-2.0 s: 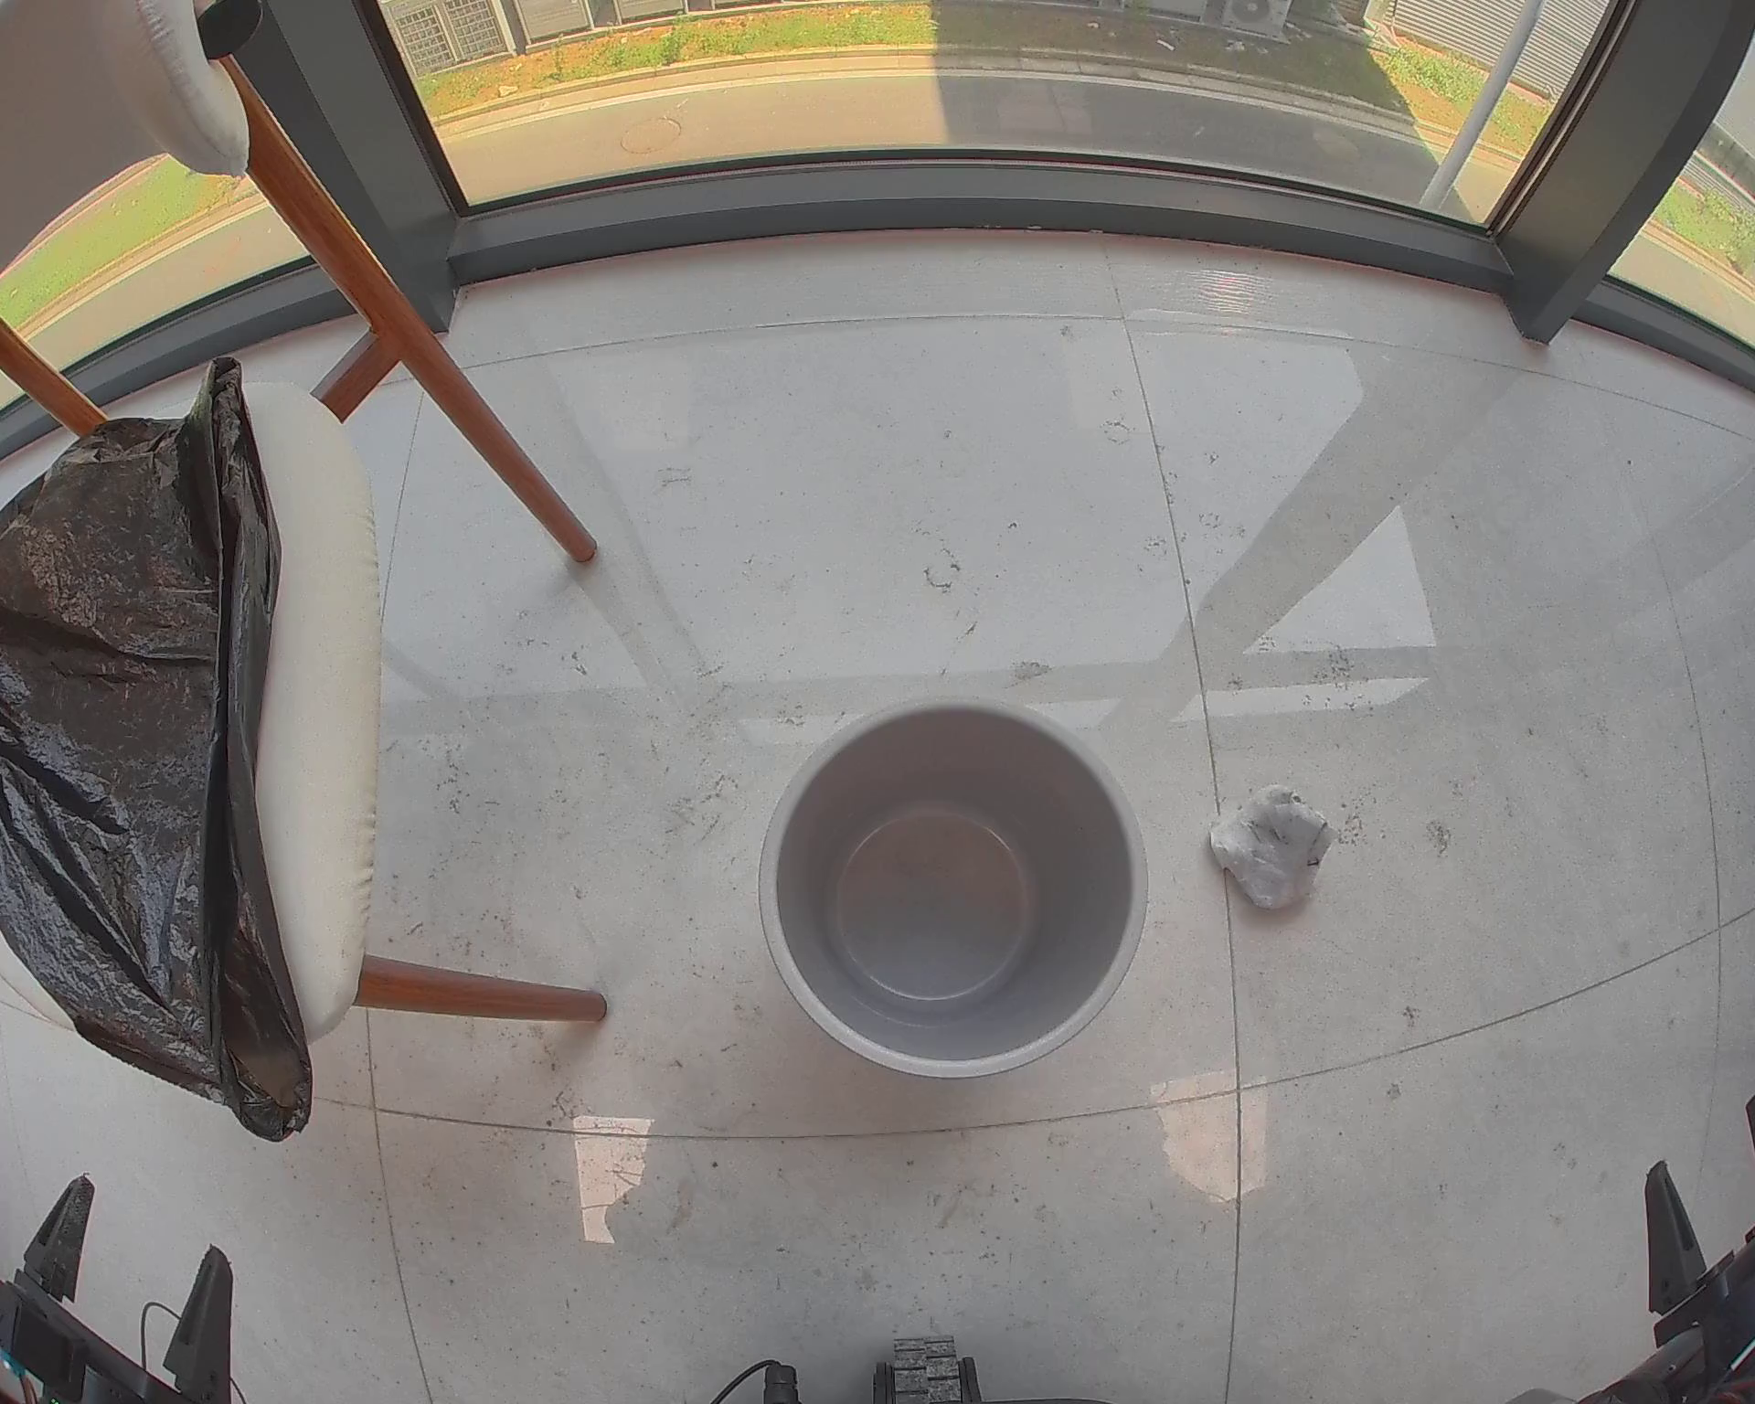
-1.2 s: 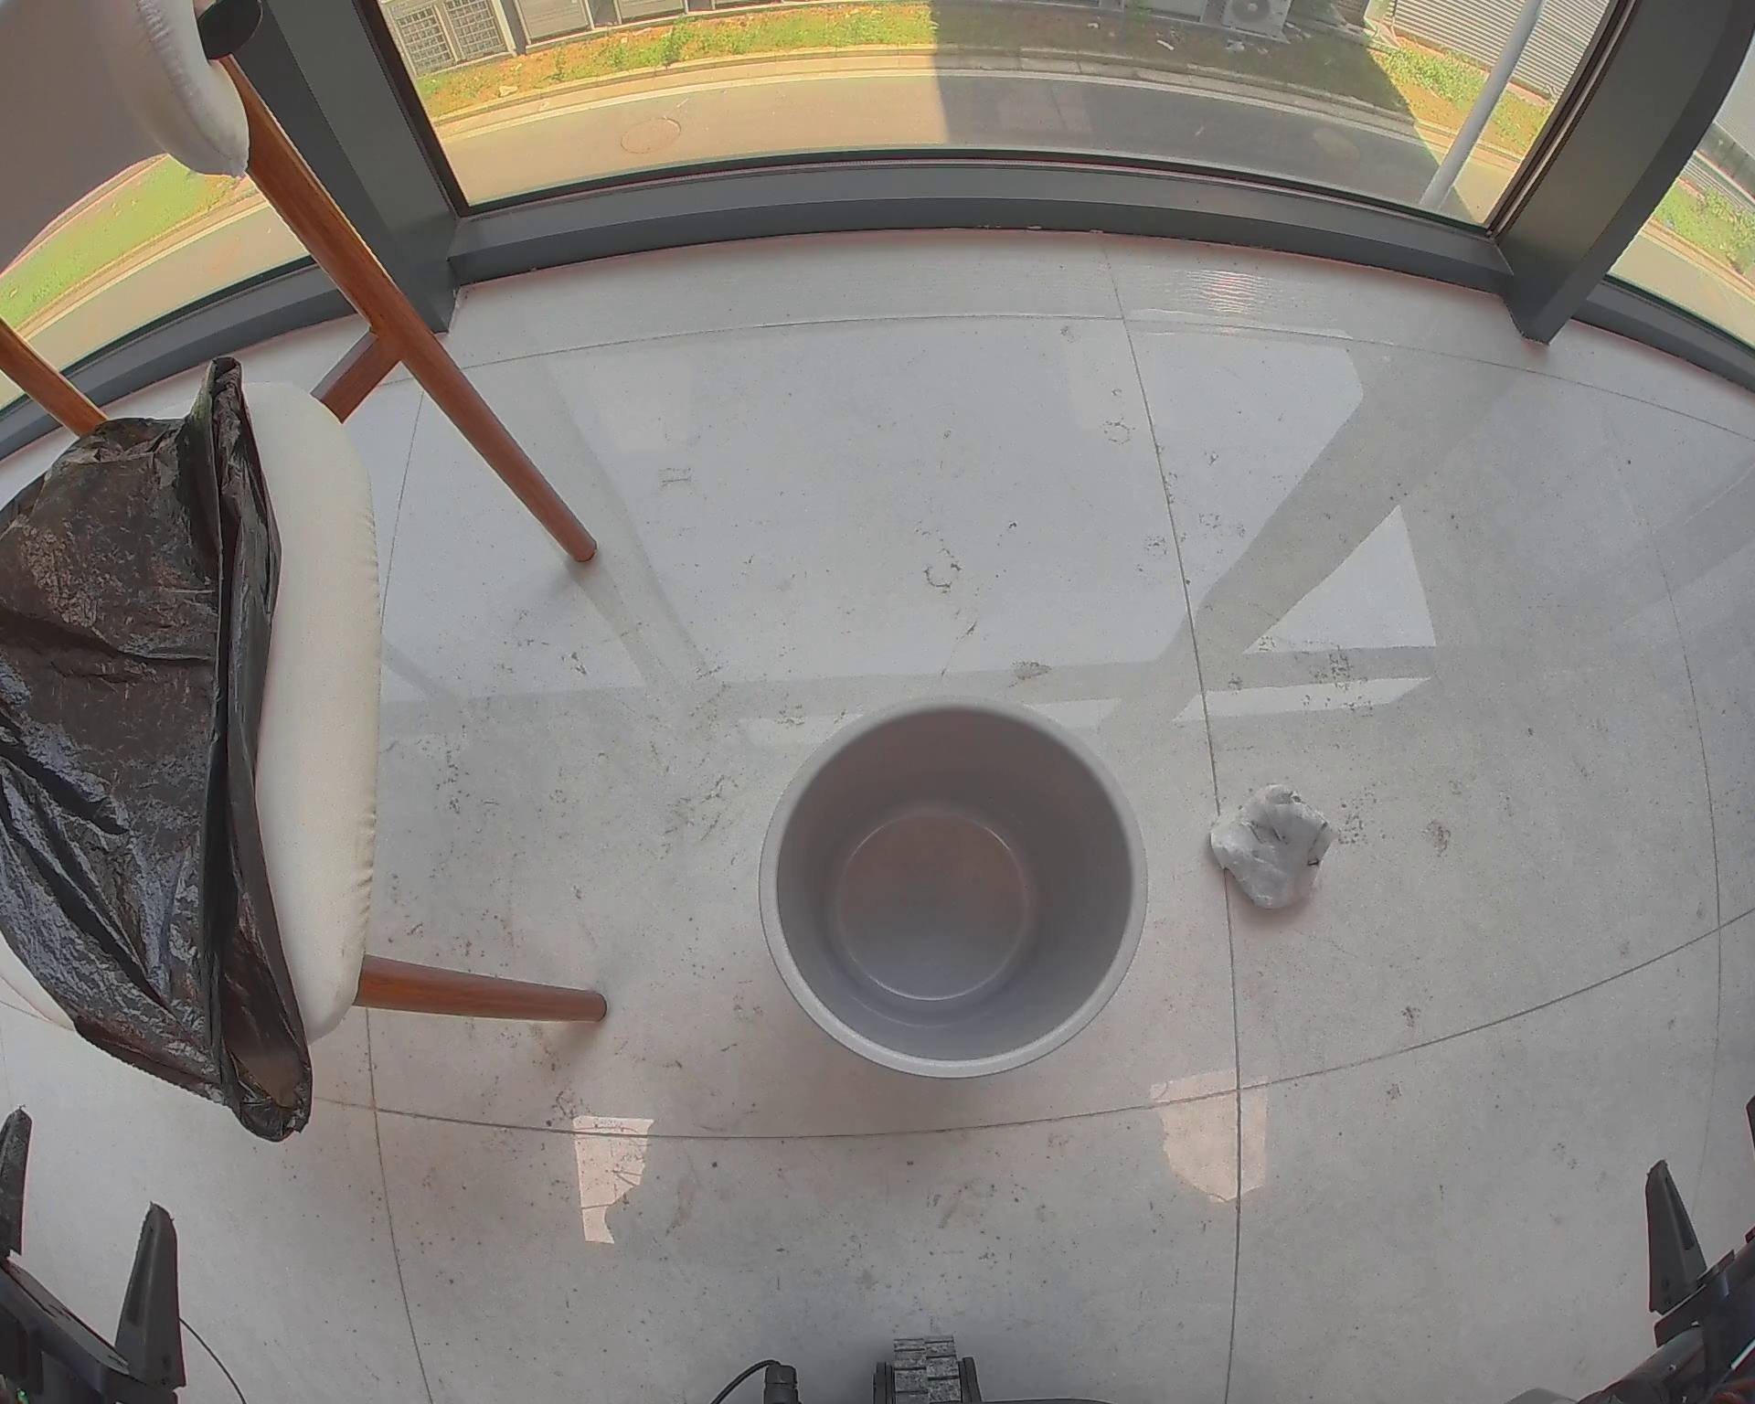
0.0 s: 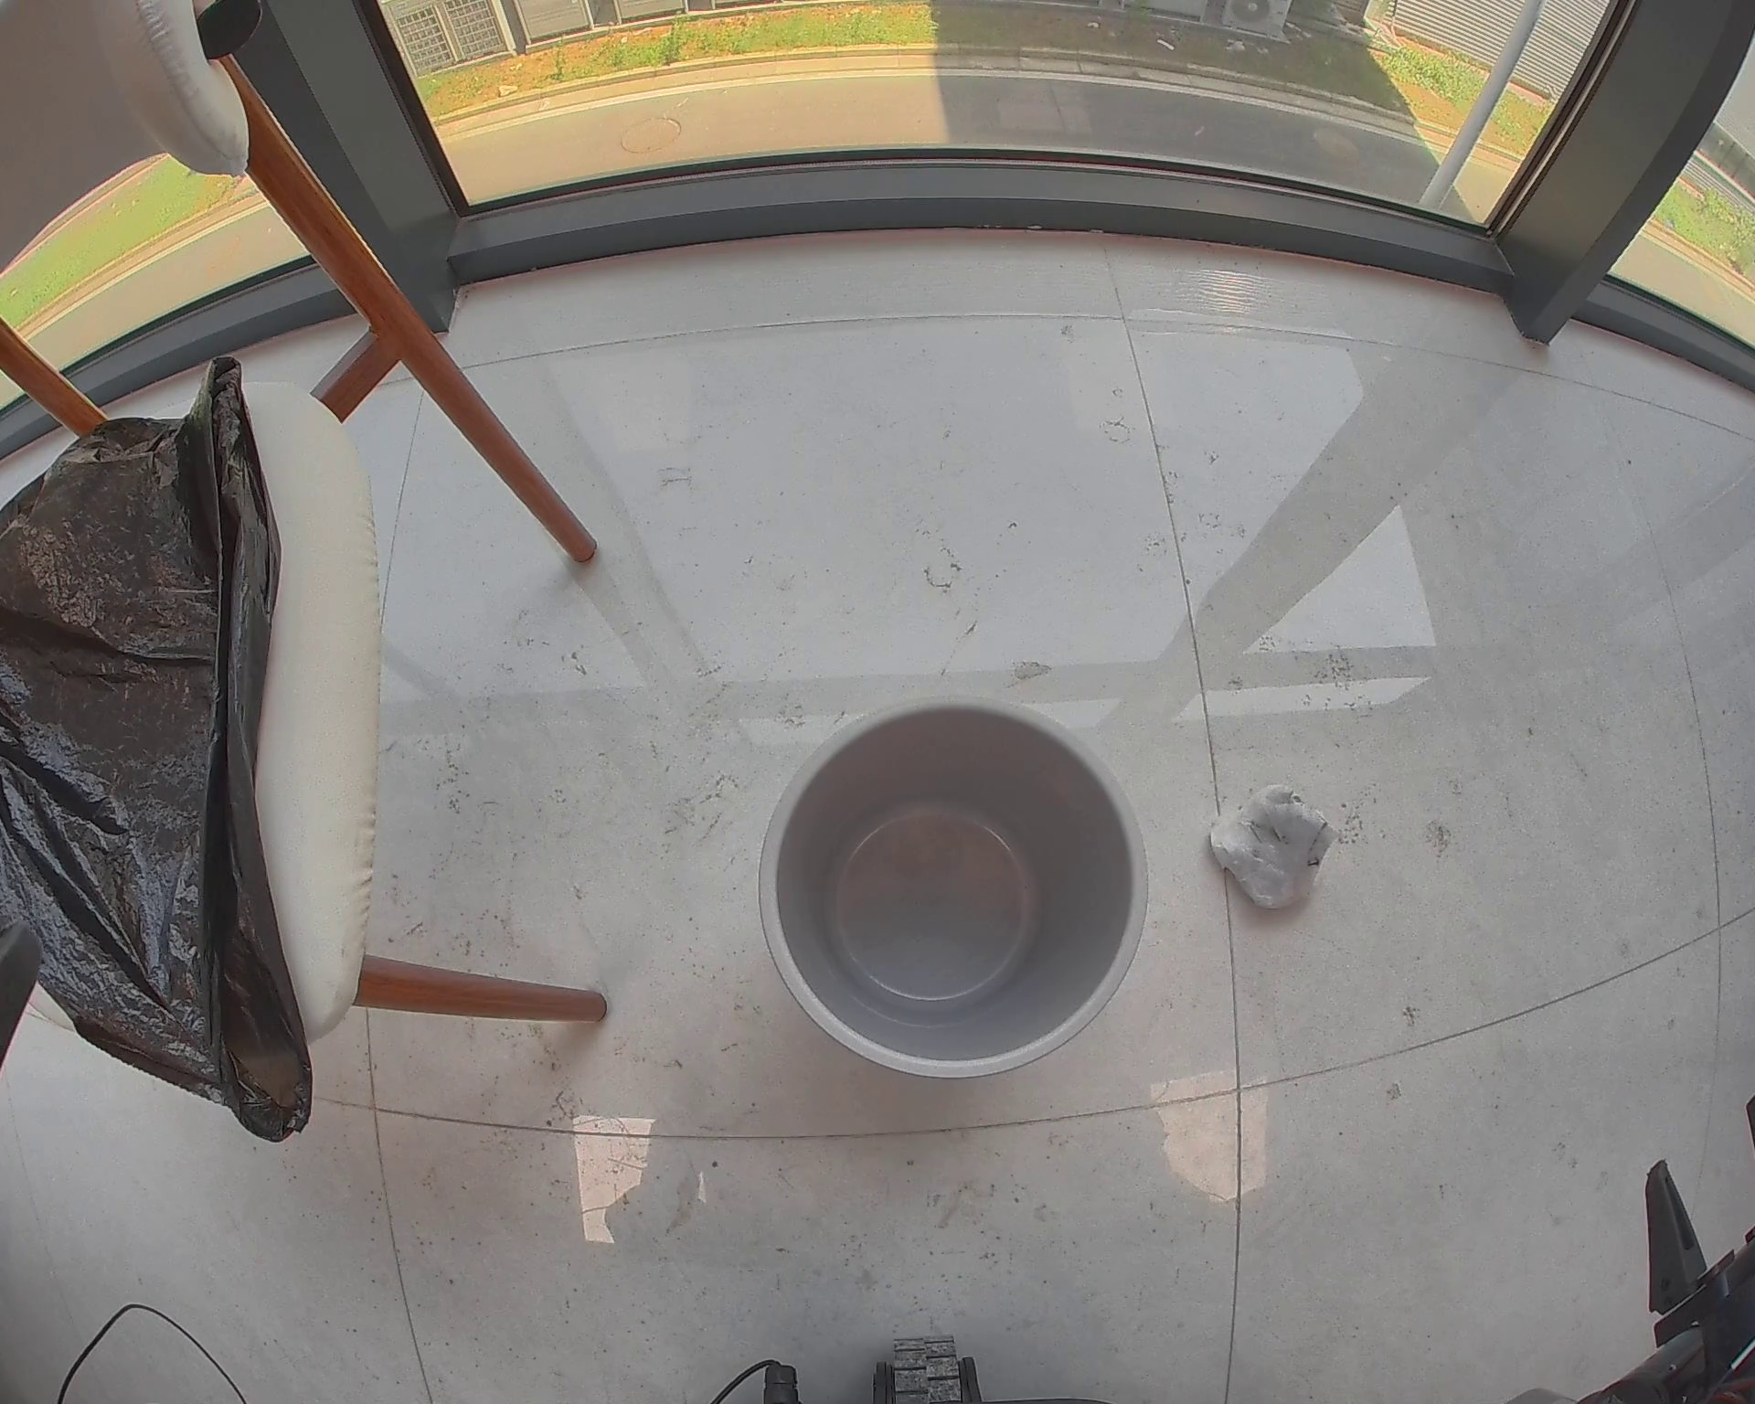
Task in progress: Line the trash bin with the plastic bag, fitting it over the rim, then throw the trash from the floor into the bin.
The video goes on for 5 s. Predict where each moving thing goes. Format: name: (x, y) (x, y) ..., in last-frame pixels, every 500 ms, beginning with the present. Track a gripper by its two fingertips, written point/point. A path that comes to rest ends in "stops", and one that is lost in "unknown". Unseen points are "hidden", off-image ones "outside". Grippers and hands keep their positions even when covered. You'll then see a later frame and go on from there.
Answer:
black plastic bag: (143, 746) (143, 746) (143, 746) (144, 746) (145, 746) (147, 747) (158, 755) (169, 763) (187, 776) (217, 795) (197, 801)
robot's left gripper: outside/(24, 925) (90, 718)/(189, 756) (124, 649)/(260, 633) (189, 679)/(335, 671) (209, 662)/(302, 659) (246, 674)/(255, 674) (246, 700)/(254, 700) (269, 690)/(276, 687) (293, 682)/(298, 676) (325, 676)/(328, 669) (316, 659)/(315, 648)

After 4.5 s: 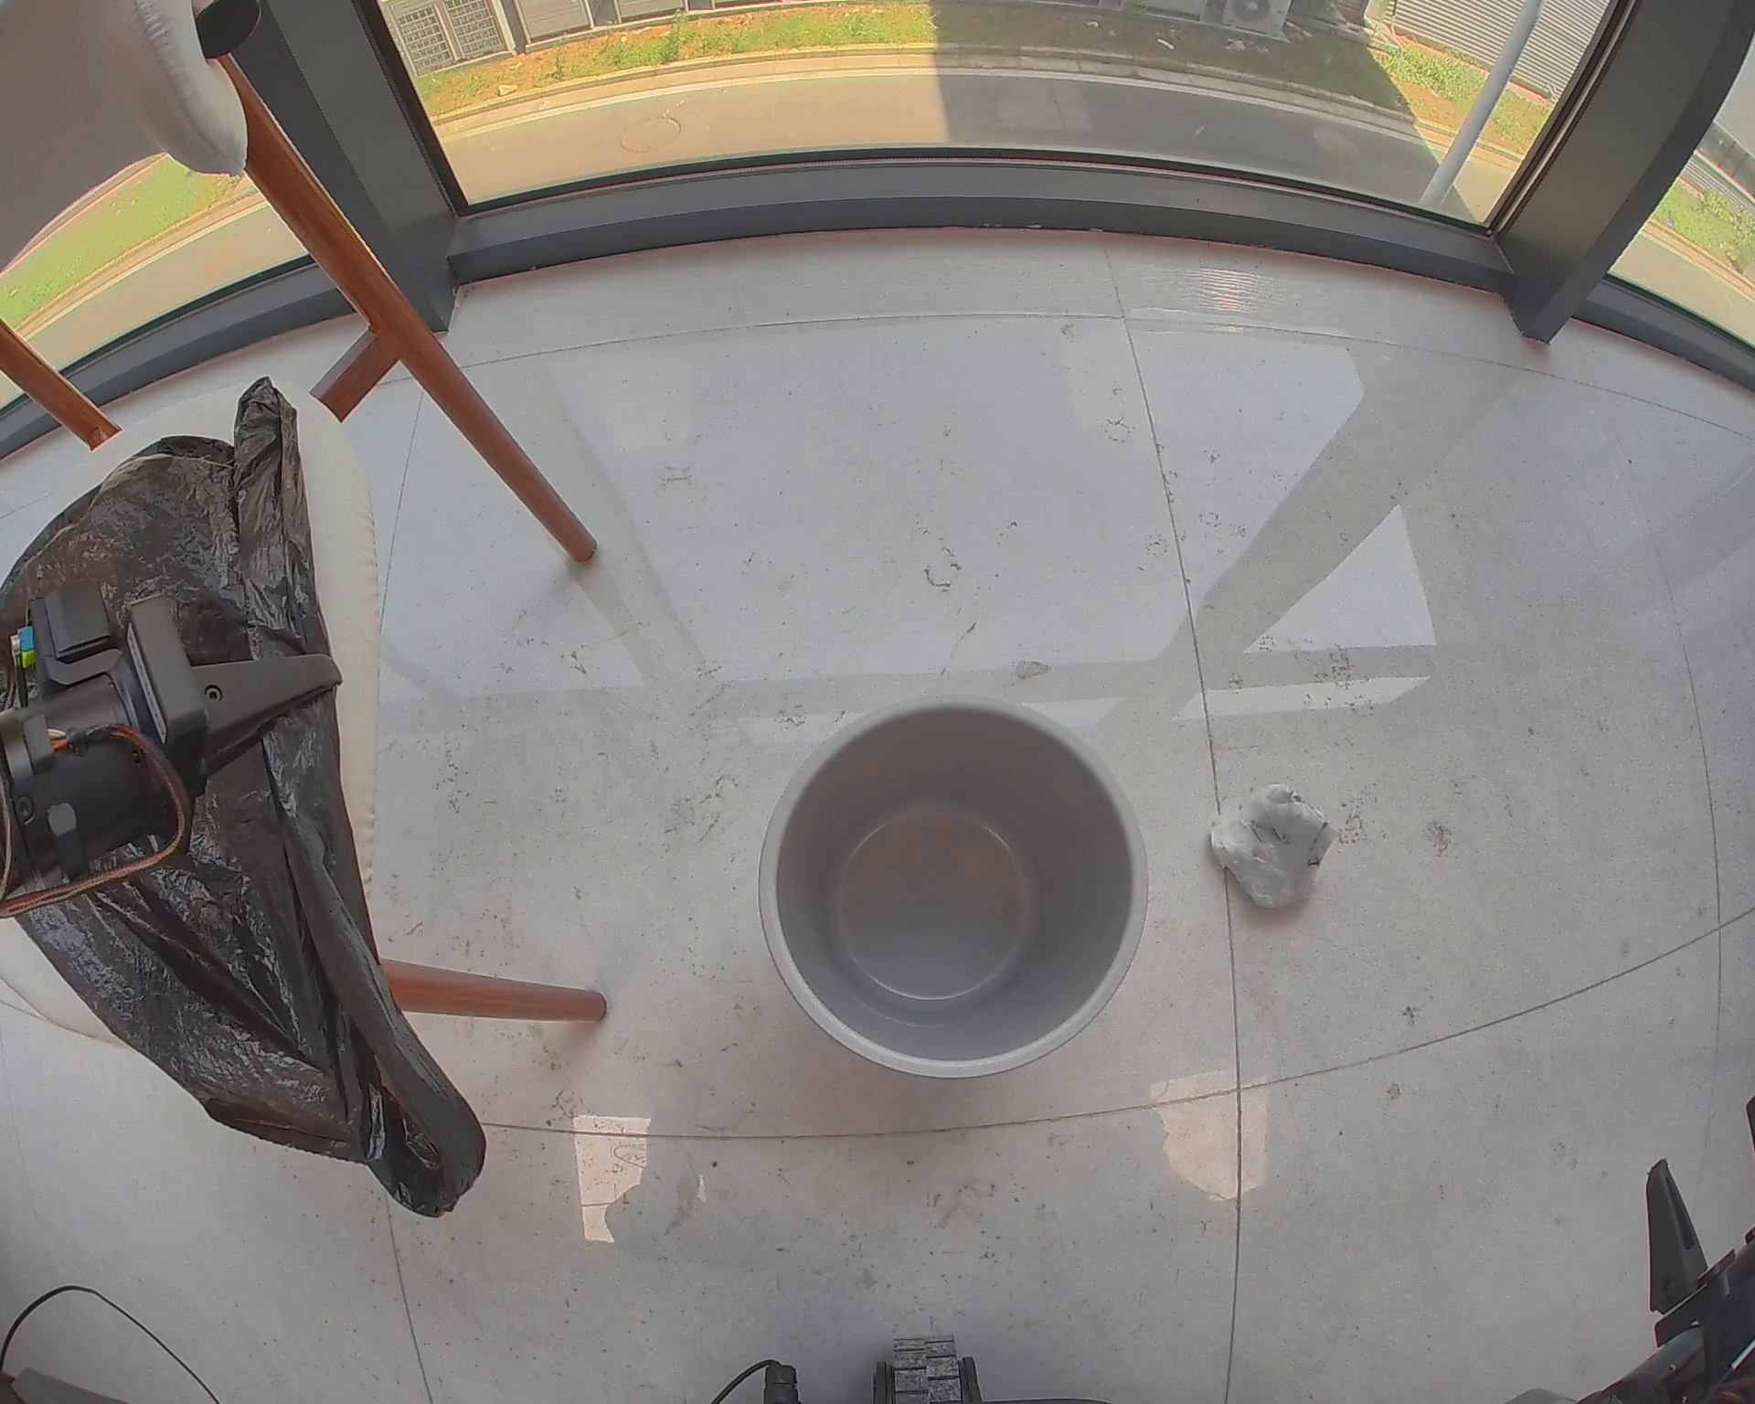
black plastic bag: (217, 795) (197, 801) (178, 807) (200, 784) (302, 743) (472, 747) (664, 782) (836, 820) (930, 877) (1023, 935) (1082, 1005)
robot's left gripper: (325, 676)/(328, 669) (316, 659)/(315, 648) (182, 594)/(173, 580) (141, 508)/(128, 493) (302, 398)/(285, 381) (417, 457)/(388, 430) (774, 621)/(759, 599) (1031, 751)/(1030, 739) (1126, 846)/(1128, 838) (1238, 990)/(1243, 986) (1311, 1076)/(1316, 1074)

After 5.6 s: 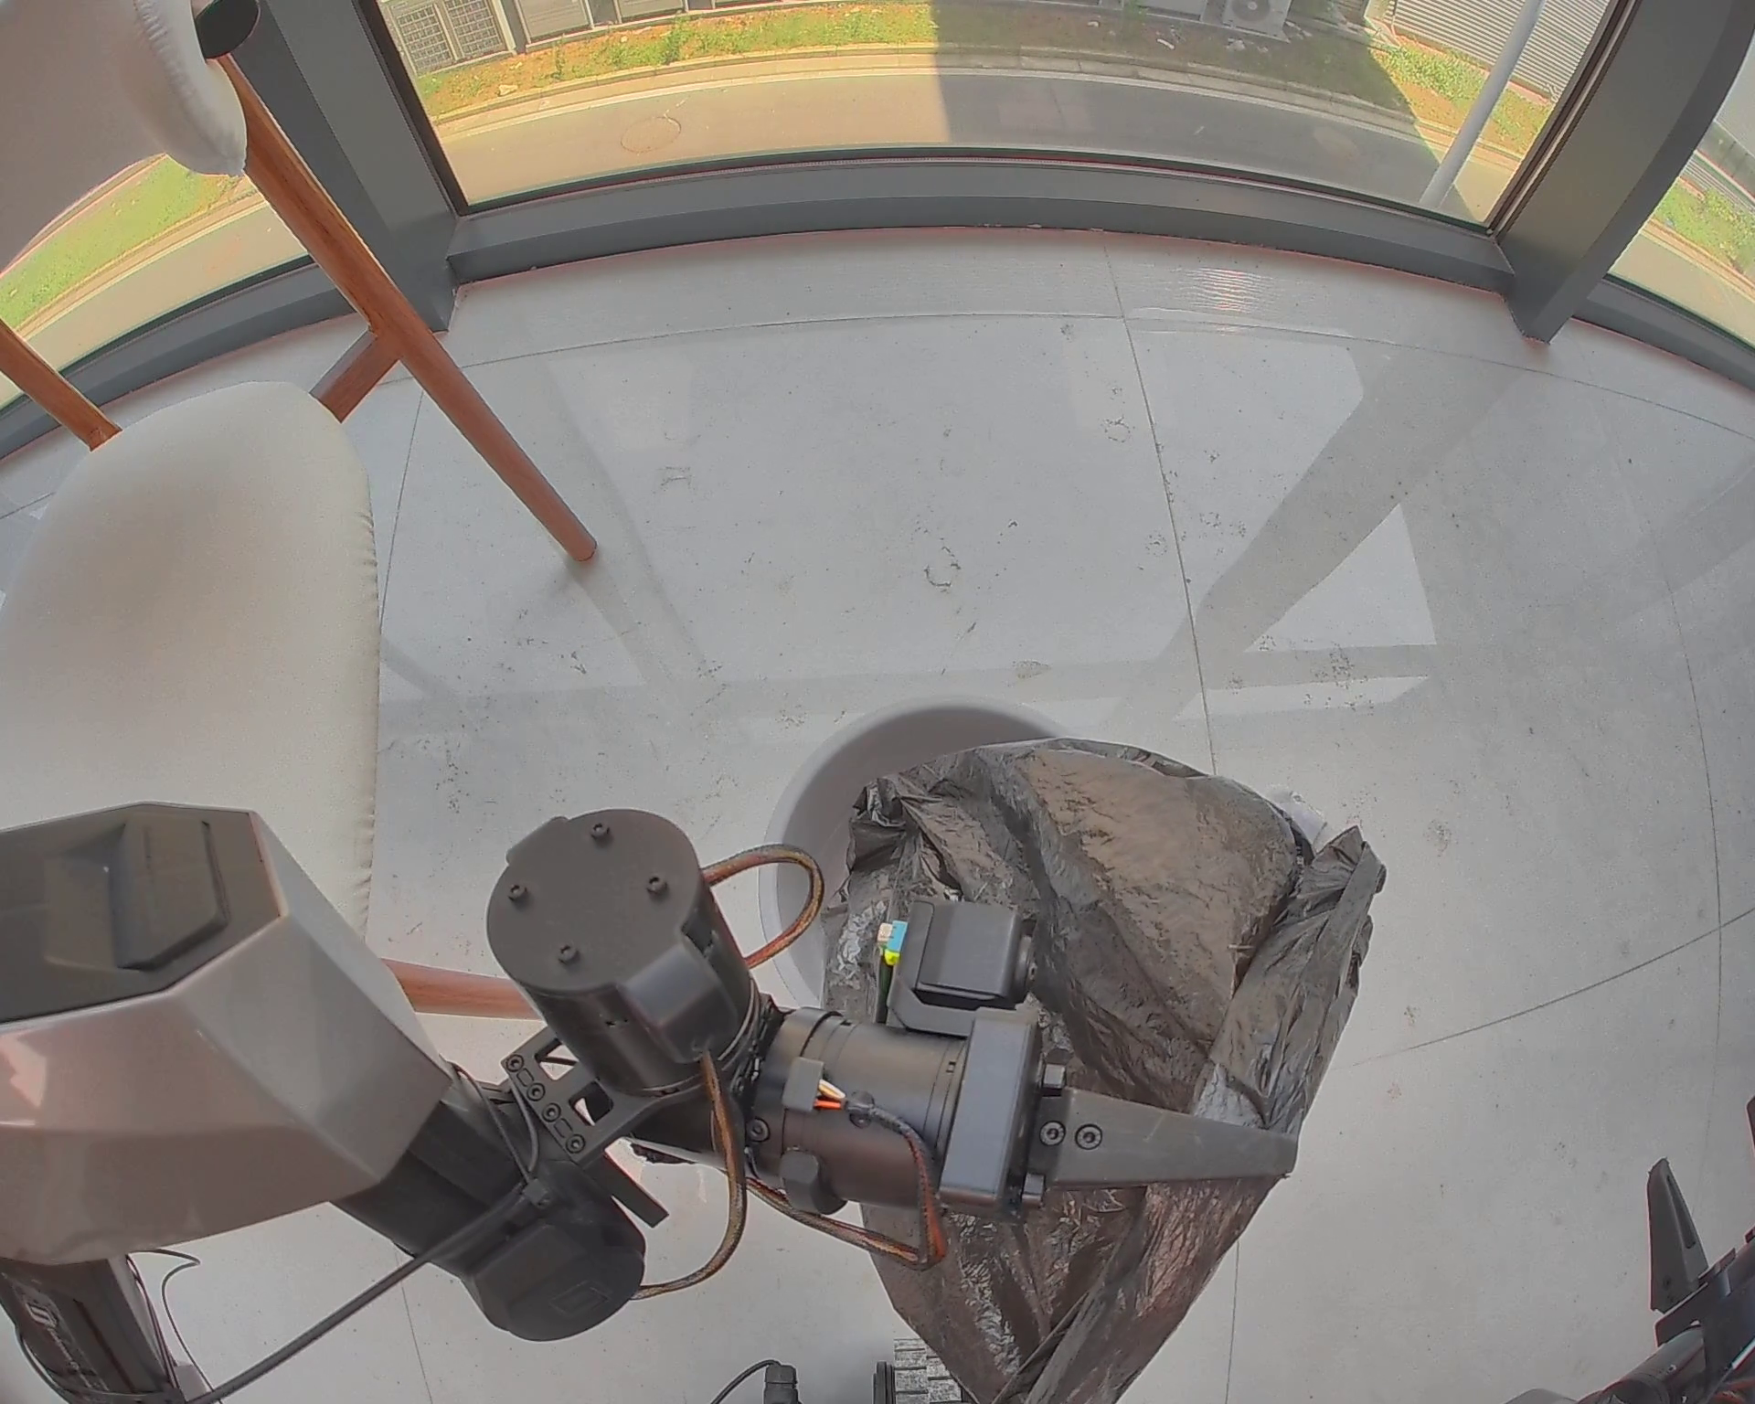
black plastic bag: (1094, 1056) (1069, 1042) (1027, 979) (989, 945) (958, 942) (928, 939) (917, 920) (918, 890) (924, 885) (932, 906) (933, 911)
robot's left gripper: (1288, 1134)/(1292, 1131) (1248, 1060)/(1251, 1056) (1187, 949)/(1190, 944) (1120, 817)/(1123, 814) (1082, 791)/(1088, 790) (984, 955)/(992, 957) (989, 803)/(997, 809) (1013, 830)/(1020, 839) (1018, 864)/(1024, 873) (1022, 920)/(1028, 930) (1008, 974)/(1013, 985)
robot's right gripper: (1659, 1169)/(1750, 1110) (1659, 1169)/(1750, 1110) (1659, 1169)/(1750, 1110) (1659, 1169)/(1750, 1110) (1659, 1169)/(1750, 1110) (1658, 1171)/(1750, 1111) (1658, 1170)/(1750, 1110) (1701, 1131)/outside (1700, 964)/(1742, 935) (1558, 850)/(1603, 863) (1318, 788)/(1413, 823)

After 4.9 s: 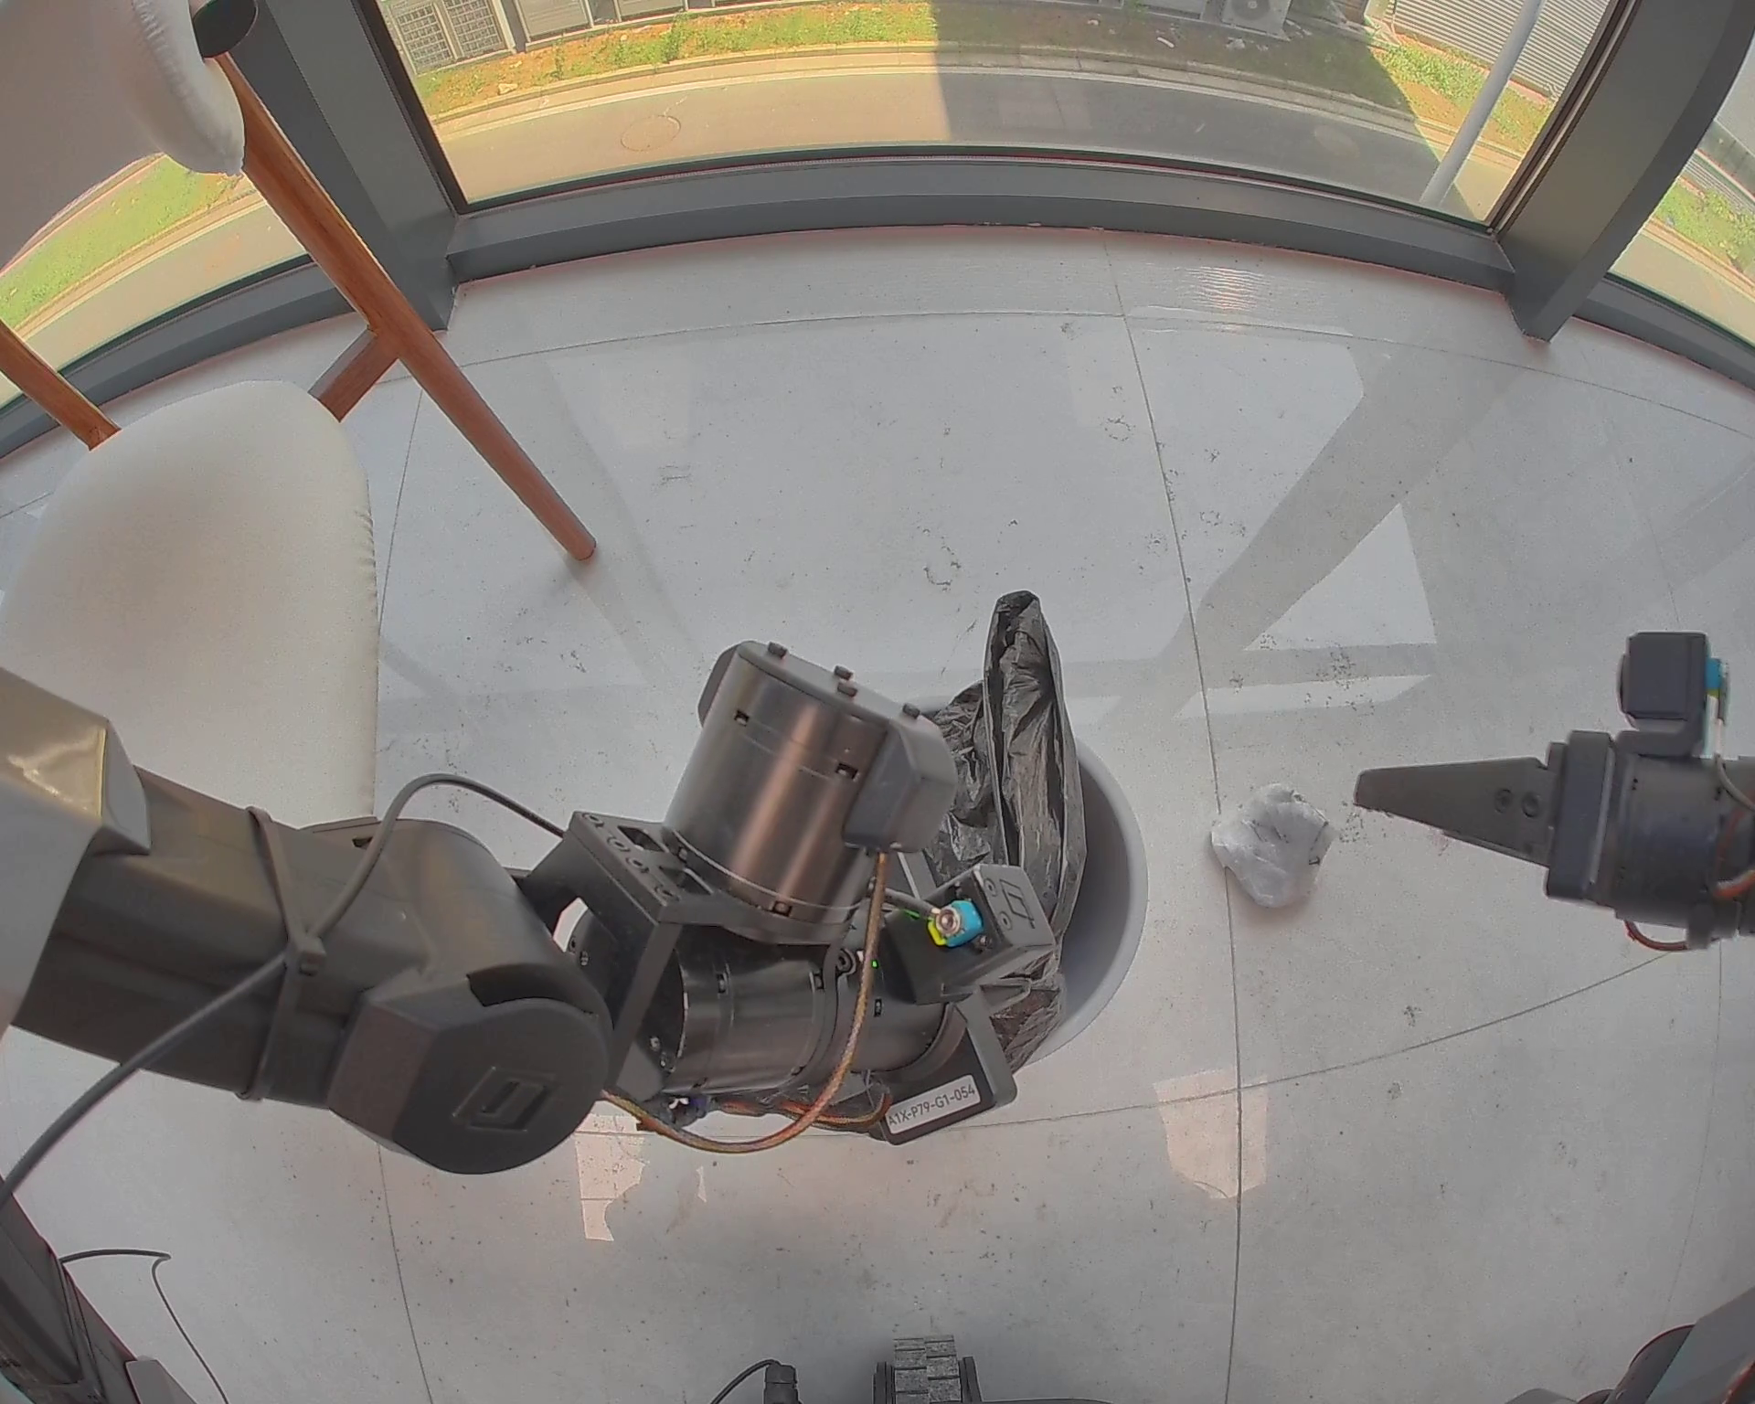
black plastic bag: (932, 910) (935, 913) (935, 916) (937, 923) (954, 924) (960, 938) (965, 949) (957, 947) (949, 942) (929, 940) (926, 949)
robot's left gripper: (1006, 970)/(1011, 981) (1017, 983)/(1022, 994) (1013, 992)/(1017, 1003) (1005, 999)/(1009, 1009) (993, 993)/(998, 1004) (985, 985)/(990, 996) (978, 970)/(983, 980) (979, 963)/(984, 973) (971, 958)/(976, 969) (927, 973)/(933, 983) (900, 970)/(937, 1034)
robot's right gripper: (1364, 800)/(1449, 832) (1170, 740)/(1291, 780) (1058, 715)/(1194, 753) (994, 797)/(1139, 817) (1060, 818)/(1204, 836) (1083, 939)/(1228, 930) (1135, 935)/(1272, 926) (1117, 872)/(1250, 878) (1154, 869)/(1218, 872) (1125, 855)/(1131, 855) (1137, 875)/(1143, 875)

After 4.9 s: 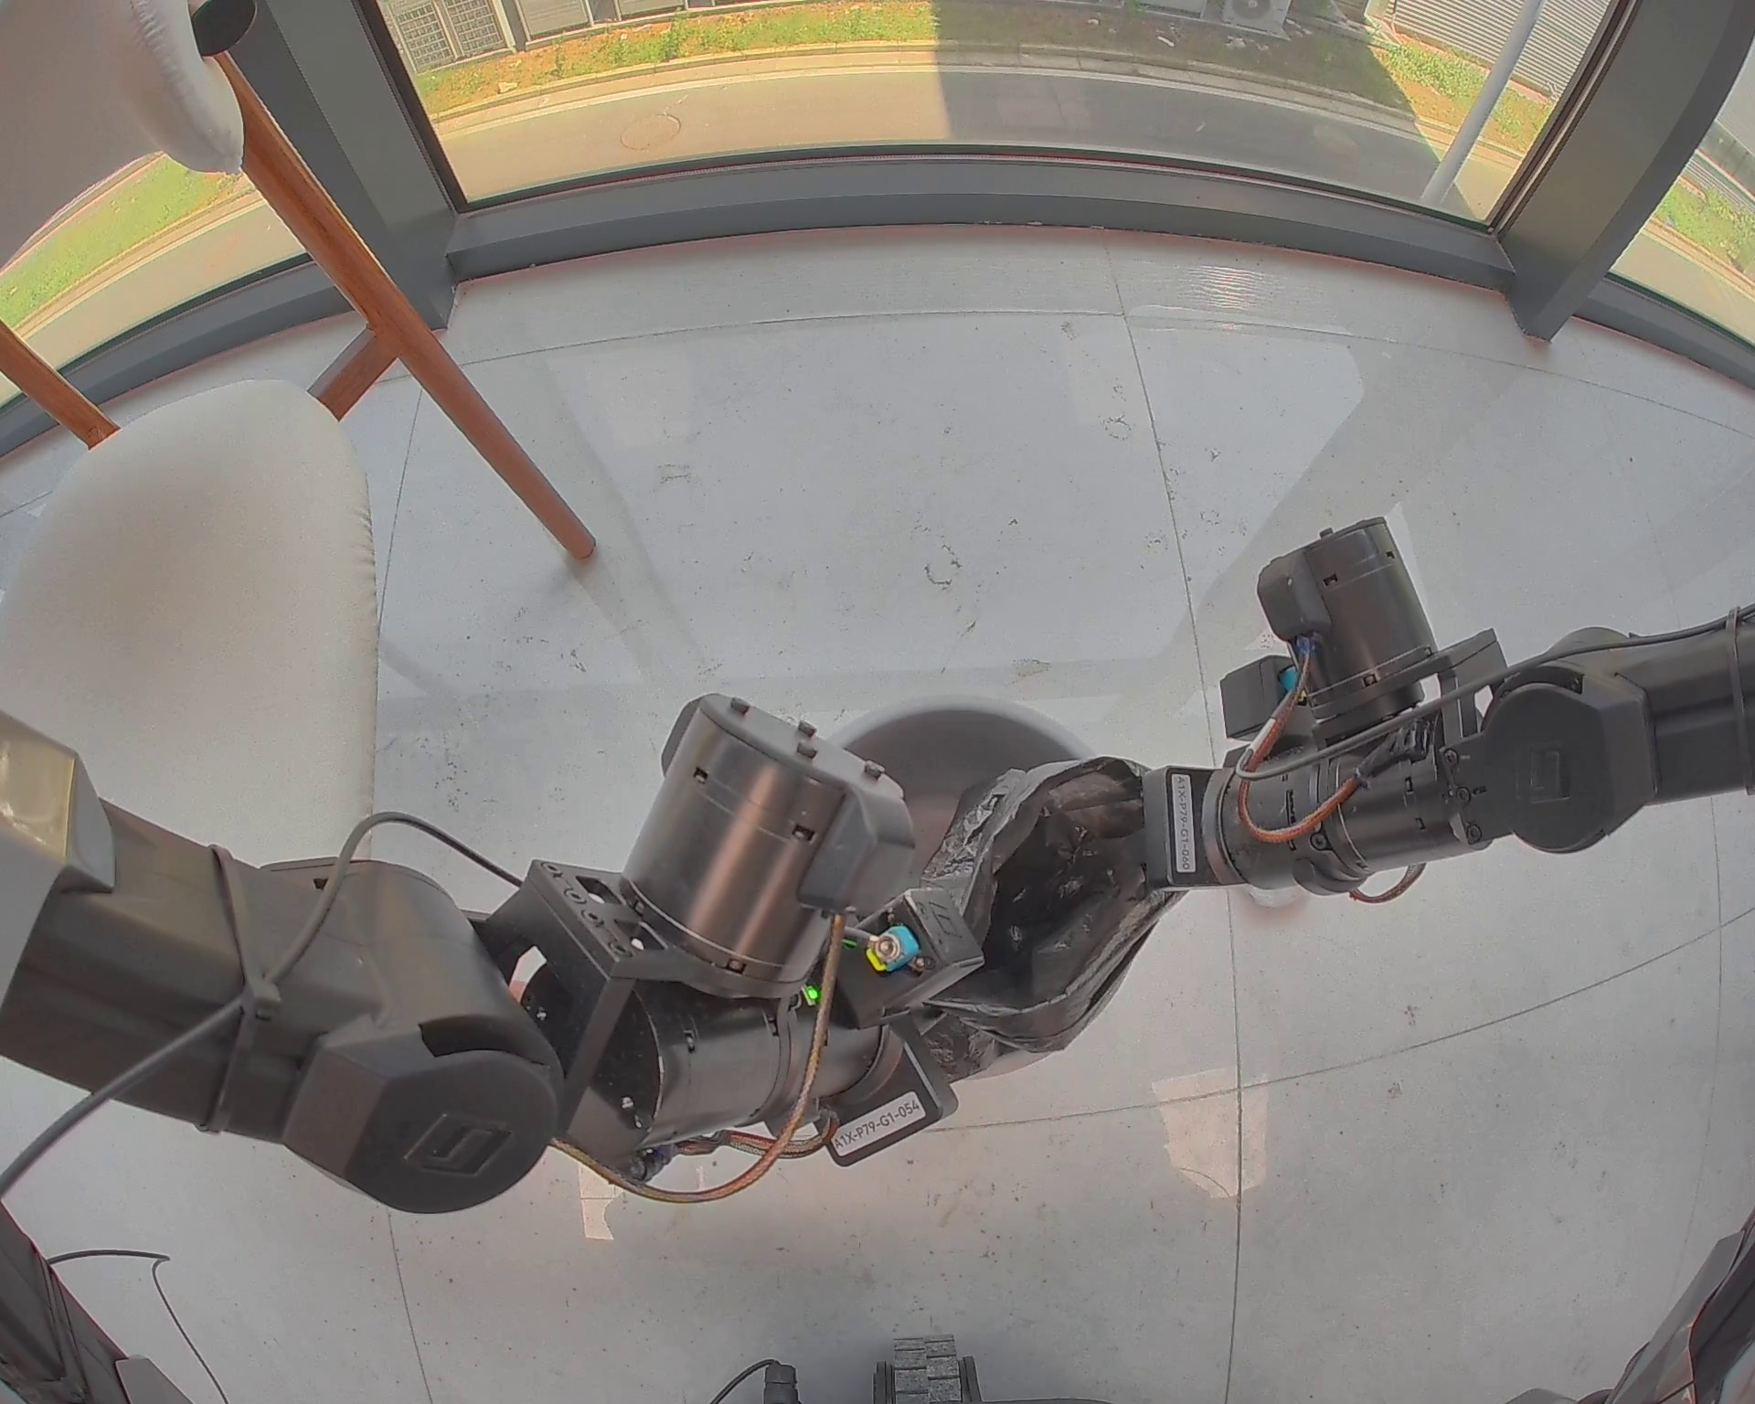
black plastic bag: (924, 946) (932, 962) (933, 971) (935, 972) (939, 971) (944, 967) (938, 946) (932, 919) (947, 933) (967, 955) (973, 963)
robot's left gripper: (915, 982)/(927, 1002) (846, 924)/(964, 1085) (787, 793)/(933, 928) (783, 822)/(920, 953) (818, 874)/(950, 1015) (845, 892)/(971, 1030) (923, 889)/(929, 895) (949, 727)/(957, 733) (985, 824)/(994, 830) (983, 821)/(992, 827) (945, 828)/(953, 834)
robot's right gripper: (1130, 859)/(1136, 859) (1157, 911)/(1163, 911) (1166, 934)/(1172, 933) (1158, 905)/(1164, 904) (1161, 912)/(1168, 911) (1165, 906)/(1171, 905) (1182, 903)/(1188, 902) (1209, 880)/(1214, 879) (1212, 942)/(1217, 939) (1249, 922)/(1253, 918) (1217, 904)/(1269, 863)

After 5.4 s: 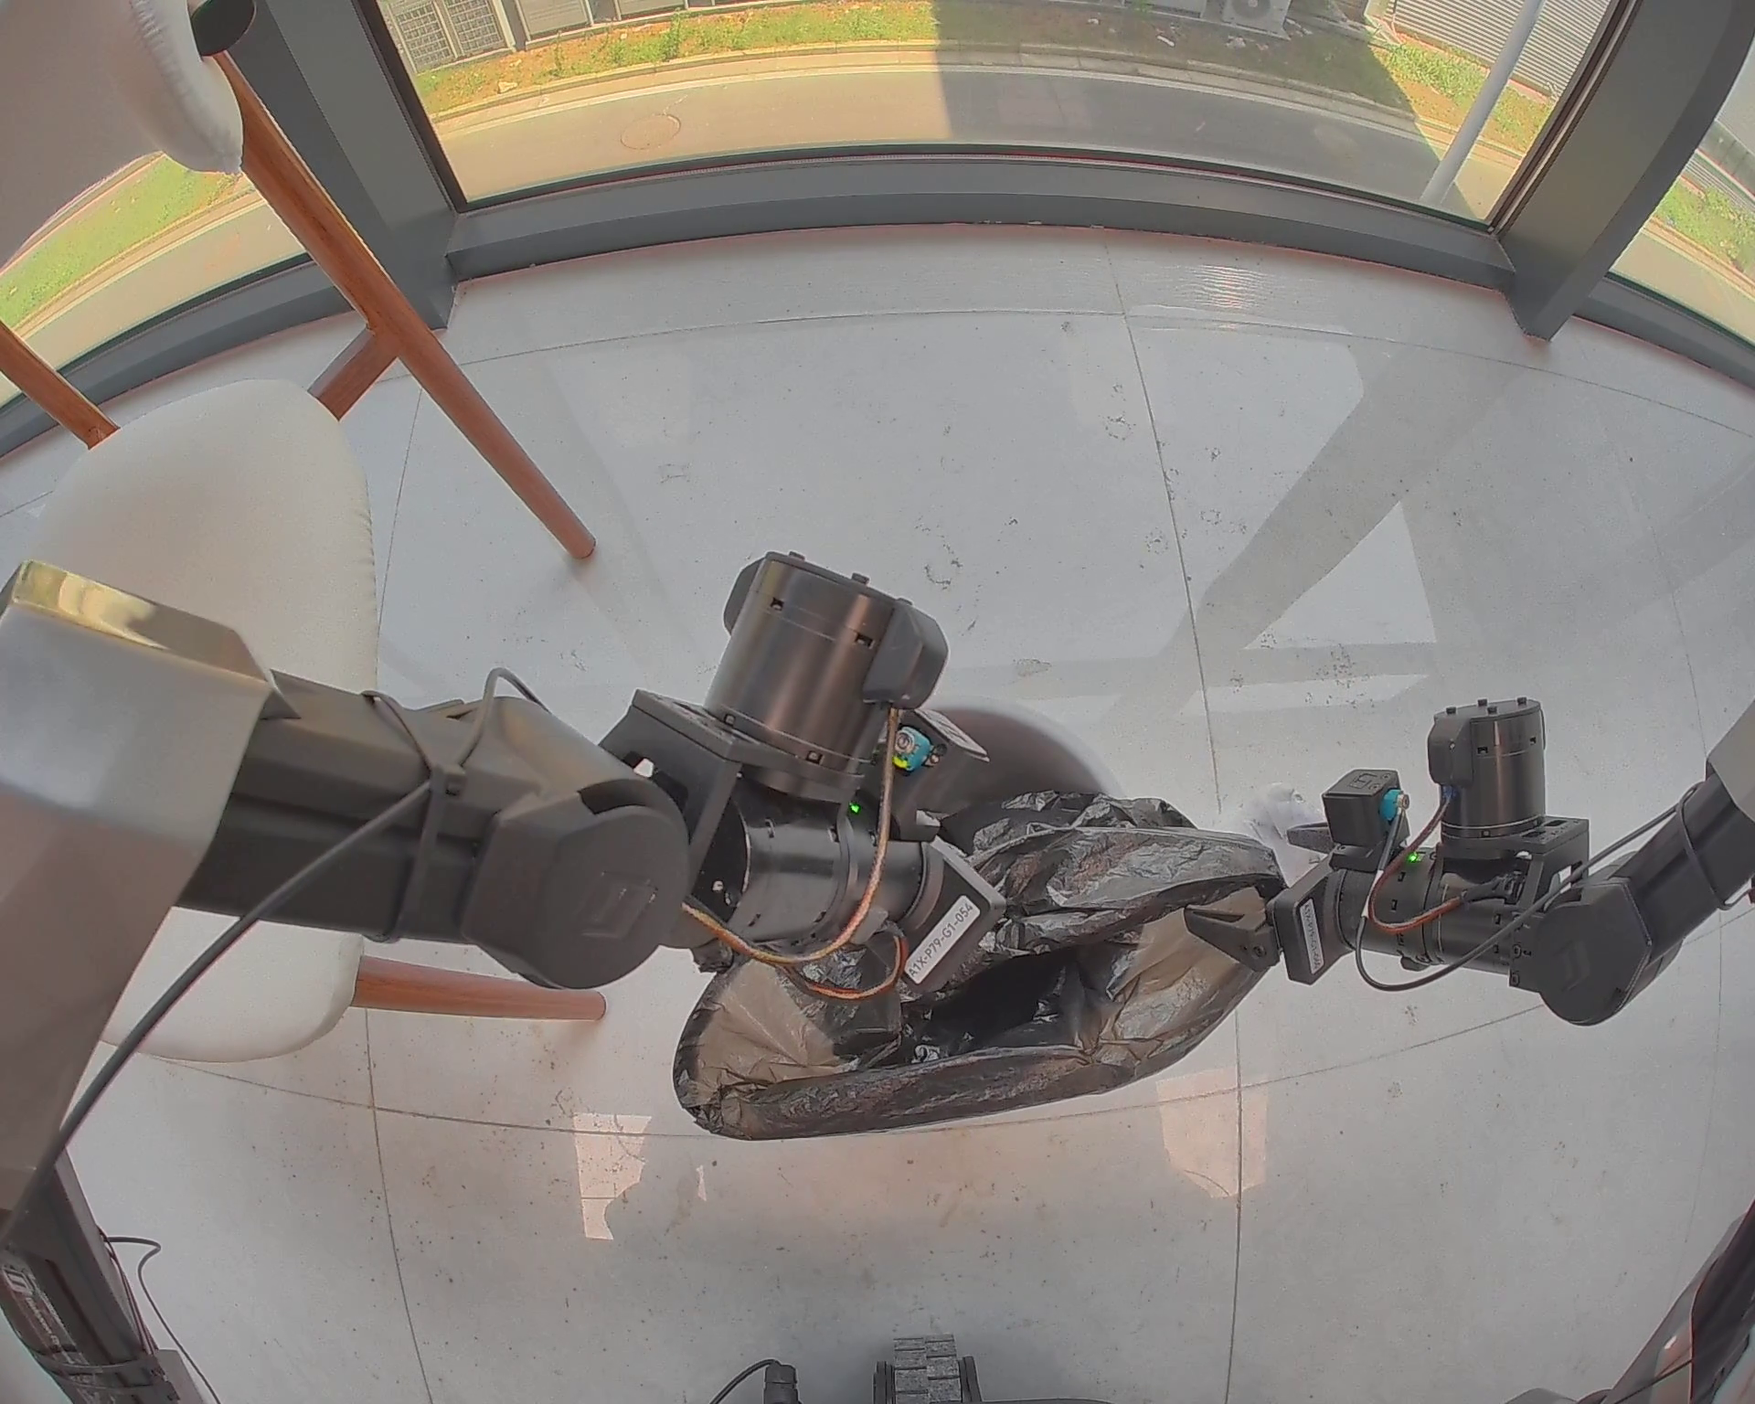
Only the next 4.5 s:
black plastic bag: (973, 968) (974, 969) (975, 970) (976, 970) (976, 967) (976, 965) (976, 965) (976, 967) (965, 931) (908, 892)
robot's left gripper: (951, 863)/(957, 869) (971, 935)/(977, 942) (976, 912)/(981, 918) (961, 818)/(967, 823) (925, 665)/(932, 670) (907, 733)/(976, 808) (894, 786)/(977, 916) (918, 830)/(982, 927) (958, 773)/(964, 779) (913, 621)/(919, 626)
robot's right gripper: (1192, 921)/(1290, 846) (1199, 901)/(1298, 826) (1209, 872)/(1310, 796) (1239, 807)/(1345, 743) (1252, 792)/(1358, 728) (1260, 816)/(1367, 750) (1257, 833)/(1365, 764) stops

